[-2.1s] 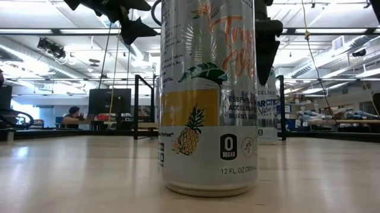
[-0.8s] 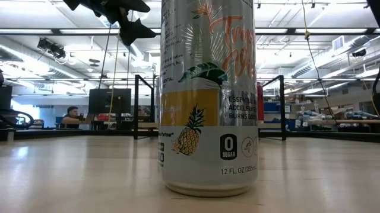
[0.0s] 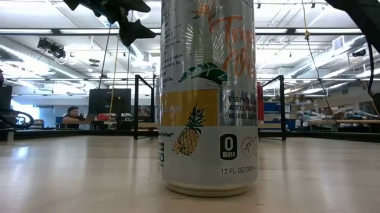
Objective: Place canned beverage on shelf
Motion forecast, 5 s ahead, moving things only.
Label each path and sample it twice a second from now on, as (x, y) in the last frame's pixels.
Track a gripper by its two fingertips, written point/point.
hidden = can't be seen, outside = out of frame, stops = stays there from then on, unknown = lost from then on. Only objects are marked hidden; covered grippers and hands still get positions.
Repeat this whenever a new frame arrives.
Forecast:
robot's left gripper: (155, 35)/(149, 11) (155, 37)/(152, 15) (155, 37)/(152, 15) (155, 38)/(152, 15) (155, 38)/(151, 16) (155, 38)/(151, 16) (155, 38)/(151, 16) (155, 38)/(151, 16) (152, 41)/(149, 19) (152, 41)/(149, 19) (151, 34)/(141, 10)
robot's right gripper: (203, 65)/(201, 69) (202, 67)/(200, 70) (200, 71)/(199, 74) (204, 80)/(203, 82) (204, 80)/(203, 83) (201, 74)/(200, 77) (197, 71)/(197, 75) (194, 74)/(194, 79) (191, 73)/(192, 77) (204, 45)/(205, 53) (221, 59)/(225, 62)

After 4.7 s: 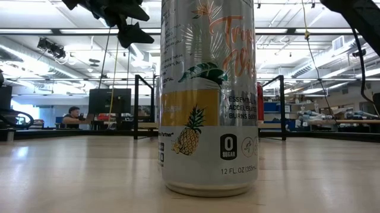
robot's left gripper: (153, 41)/(148, 19) (153, 32)/(141, 10) (157, 43)/(144, 23) (158, 43)/(146, 23) (158, 43)/(146, 23) (158, 43)/(147, 22) (159, 40)/(151, 16) (170, 4)/outside (180, 7)/outside outside outside
robot's right gripper: (215, 46)/(216, 54) (228, 69)/(233, 70) (231, 74)/(236, 74) (232, 77)/(238, 77) (225, 77)/(231, 78) (221, 62)/(227, 65) (217, 45)/(222, 49) (219, 25)/(223, 30) (219, 21)/(222, 26) stops

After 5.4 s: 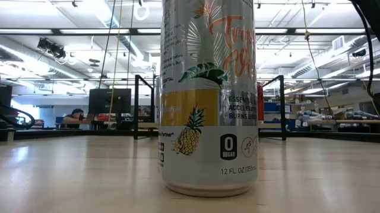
Celsius Tropical Vibe can: (208, 96) (208, 96) (208, 96) (208, 96) (207, 93) (205, 90) (202, 89) (199, 89) (200, 88) (203, 86) (204, 85)
robot's left gripper: outside outside outside outside (196, 20)/outside (192, 48)/(199, 1) (192, 63)/(197, 34) (197, 47)/(201, 18) (192, 44)/(195, 10) (195, 40)/(194, 8) (200, 39)/(200, 9)
robot's right gripper: (219, 21)/(222, 27) (219, 22)/(222, 27) (219, 22)/(222, 27) (223, 33)/(225, 37) (223, 38)/(226, 42) (222, 36)/(226, 40) (226, 31)/(229, 35) (231, 19)/(233, 25) stops

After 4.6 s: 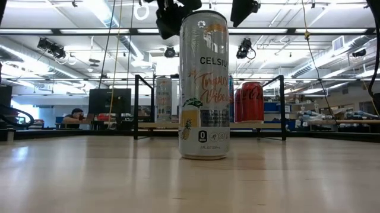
Celsius Tropical Vibe can: (204, 85) (204, 85) (203, 85) (204, 86) (204, 86) (182, 88) (163, 64) (158, 73) (157, 86) (159, 94) (162, 95)
robot's left gripper: (197, 37)/(196, 5) (208, 33)/(207, 4) (216, 26)/outside (211, 53)/(207, 24) (215, 64)/(213, 37) (196, 70)/(188, 54) (168, 50)/(160, 39) (161, 63)/(155, 56) (162, 79)/(154, 74) (163, 82)/(155, 79) (168, 86)/(160, 83)

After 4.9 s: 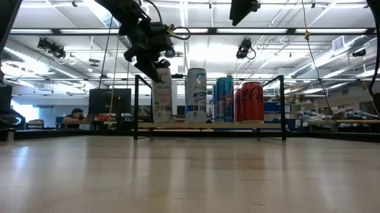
robot's left gripper: (167, 85)/(158, 82) (167, 86)/(160, 83) (168, 88)/(161, 86) (167, 74)/(162, 71) (170, 73)/(170, 70) (163, 77)/(167, 72) (162, 79)/(165, 75) (163, 78)/(160, 76) (162, 72)/(157, 70) (161, 73)/(156, 70) (163, 79)/(158, 75)

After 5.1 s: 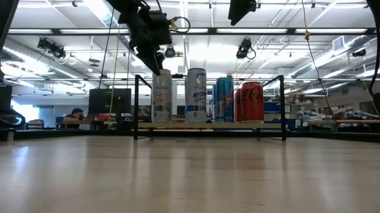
robot's left gripper: (163, 79)/(158, 76) (163, 80)/(158, 77) (170, 41)/(165, 31) outside outside (101, 25)/outside (123, 53)/(112, 38) (122, 72)/(117, 60) (116, 92)/(118, 87) (116, 91)/(115, 89) (116, 92)/(115, 89)
robot's right gripper: (228, 17)/(231, 23) (228, 17)/(231, 23) outside/(238, 2) outside outside (261, 26)/(259, 36) (265, 37)/(261, 45) (270, 54)/(266, 60) (275, 78)/(274, 81) (279, 87)/(276, 91) (285, 83)/(278, 88)

